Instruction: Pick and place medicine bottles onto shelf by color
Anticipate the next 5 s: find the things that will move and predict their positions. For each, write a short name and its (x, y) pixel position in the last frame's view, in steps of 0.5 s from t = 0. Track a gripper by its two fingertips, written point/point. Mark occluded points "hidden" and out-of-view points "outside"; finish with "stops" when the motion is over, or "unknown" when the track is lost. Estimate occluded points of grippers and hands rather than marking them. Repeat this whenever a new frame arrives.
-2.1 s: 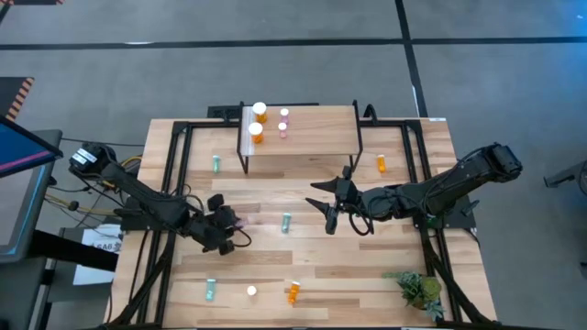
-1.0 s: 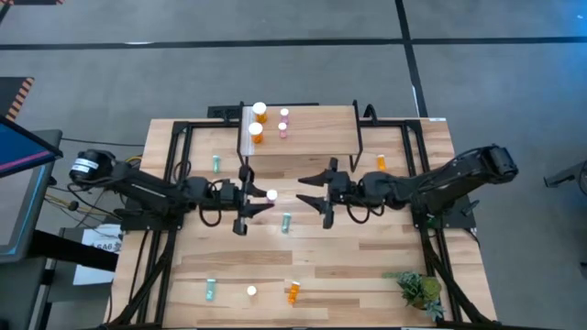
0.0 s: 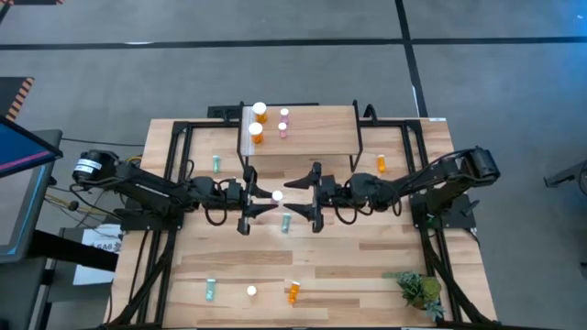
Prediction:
pink medicine bottle with white cap: (277, 199) (277, 199) (278, 200) (278, 201) (278, 201) (278, 201) (278, 201) (278, 199) (279, 187) (283, 163) (284, 144)
robot's left gripper: (279, 198)/(278, 204) (279, 198)/(278, 204) (279, 200)/(278, 206) (279, 201)/(278, 207) (279, 202)/(278, 208) (279, 201)/(278, 207) (279, 201)/(278, 207) (279, 201)/(278, 208) (277, 187)/(278, 200) (258, 169)/(263, 183) (260, 172)/(264, 187)
robot's right gripper: (284, 204)/(284, 184) (285, 201)/(285, 179) (279, 208)/(280, 184) (269, 204)/(273, 182) (270, 206)/(273, 185) (270, 204)/(273, 187) (270, 203)/(271, 193) (270, 203)/(271, 193) (270, 192)/(272, 182) (274, 159)/(277, 152) (278, 146)/(282, 139)

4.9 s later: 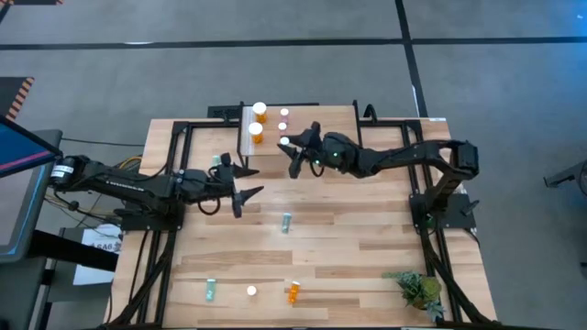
robot's left gripper: (259, 171)/(263, 186) (260, 173)/(264, 187) (260, 173)/(264, 188) (260, 173)/(264, 188) (260, 173)/(264, 188) (260, 174)/(264, 188) (257, 178)/(261, 192) (237, 171)/(244, 183) (227, 167)/(236, 177) (207, 158)/(219, 163) (209, 160)/(220, 164)
robot's right gripper: (277, 146)/(281, 139) (272, 145)/(276, 138) (275, 144)/(279, 137) (275, 143)/(280, 136) (274, 144)/(281, 134) (283, 145)/(290, 133) (297, 191)/(300, 178) (308, 203)/(312, 192) (306, 205)/(310, 195) stops

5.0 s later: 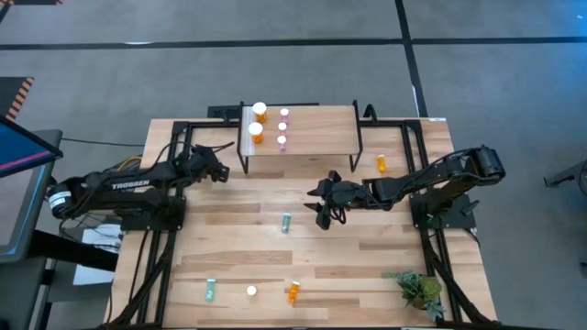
teal medicine bottle with white cap: hidden hidden hidden hidden hidden (224, 148) (228, 160) (237, 174) (250, 182) (258, 187) (264, 191)
robot's left gripper: (209, 160)/(220, 164) (210, 163)/(221, 166) (213, 166)/(224, 170) (217, 168)/(222, 170) (211, 160)/(216, 162) (219, 151)/(222, 154) (231, 163)/(232, 168) (239, 175)/(239, 181) (252, 184)/(251, 189) (267, 192)/(266, 197) (273, 197)/(271, 203)
robot's right gripper: (304, 205)/(308, 194) (303, 204)/(307, 194) (303, 204)/(307, 194) (303, 204)/(307, 194) (303, 204)/(307, 194) (302, 204)/(306, 193) (295, 203)/(298, 192) (290, 196)/(292, 182) (286, 196)/(290, 175) (280, 200)/(284, 177) (270, 198)/(274, 176)

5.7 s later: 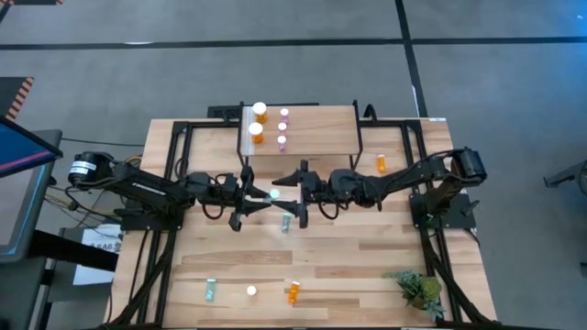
teal medicine bottle with white cap: (272, 196) (273, 195) (273, 194) (274, 187) (277, 168) (280, 150) (293, 122) (305, 113) (310, 114) stops
robot's left gripper: (273, 198)/(271, 203) (273, 198)/(271, 203) (273, 197)/(272, 202) (273, 194)/(272, 203) (271, 184)/(271, 199) (251, 172)/(254, 187) stops
robot's right gripper: (271, 201)/(272, 182) (271, 200)/(272, 186) (271, 196)/(271, 187) (271, 196)/(272, 187) (271, 188)/(272, 179) (275, 159)/(278, 151) (288, 118)/(293, 112) (300, 116)/(305, 111) (305, 112)/(310, 107) stops

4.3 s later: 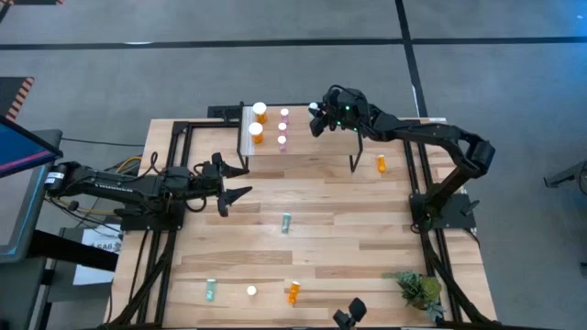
robot's left gripper: (250, 172)/(252, 187) (250, 172)/(252, 187) (250, 172)/(252, 187) (250, 172)/(252, 187) (250, 172)/(252, 187) (250, 172)/(252, 187) (250, 172)/(252, 187) (236, 166)/(238, 181) (235, 161)/(238, 176) (231, 168)/(236, 183) (225, 171)/(230, 185)
robot's right gripper: (308, 110)/(314, 105) (307, 112)/(312, 107) (302, 112)/(307, 107) (302, 113)/(308, 109) (302, 113)/(308, 108) (300, 112)/(309, 105) (308, 109)/(317, 101) (307, 179)/(313, 164) (301, 206)/(306, 190) stops

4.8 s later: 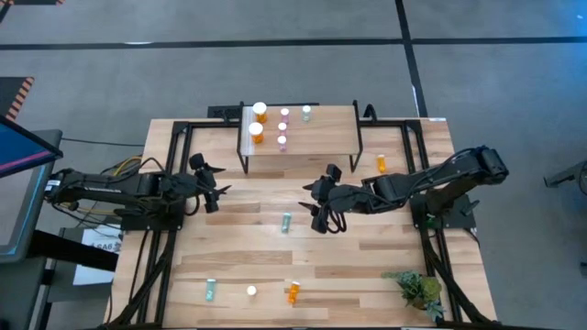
robot's right gripper: (299, 203)/(304, 187) (299, 203)/(304, 187) (299, 203)/(304, 188) (288, 220)/(293, 206) (284, 212)/(292, 202) (283, 217)/(294, 205) (281, 222)/(293, 211) (282, 227)/(294, 215) (280, 224)/(293, 211) (279, 230)/(292, 218) (282, 230)/(291, 214)

